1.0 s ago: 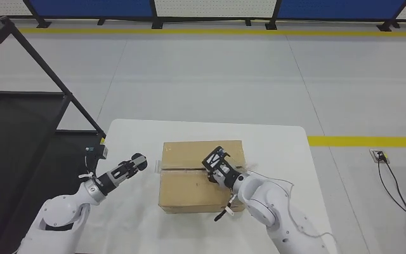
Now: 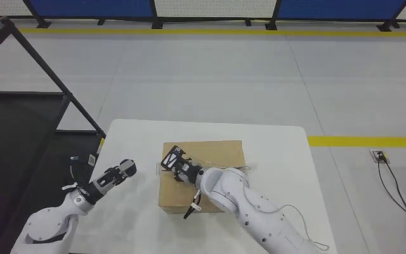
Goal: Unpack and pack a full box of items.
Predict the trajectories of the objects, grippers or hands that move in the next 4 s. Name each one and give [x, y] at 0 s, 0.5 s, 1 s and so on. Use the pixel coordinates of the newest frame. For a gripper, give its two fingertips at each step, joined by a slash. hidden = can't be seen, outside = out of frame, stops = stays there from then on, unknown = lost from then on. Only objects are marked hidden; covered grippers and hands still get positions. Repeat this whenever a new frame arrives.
robot's left gripper: [134, 163]/[132, 160] [130, 166]/[128, 163] [126, 166]/[123, 163] [130, 166]/[127, 163] [128, 166]/[124, 163] [131, 164]/[128, 161] [138, 161]/[136, 158] [144, 157]/[142, 154] [144, 153]/[142, 151]
robot's right gripper: [171, 164]/[171, 164] [158, 163]/[159, 162] [153, 166]/[153, 165] [153, 160]/[153, 159] [161, 167]/[162, 167] [166, 166]/[166, 166] [185, 169]/[185, 169] [197, 169]/[197, 169] [212, 168]/[213, 168]

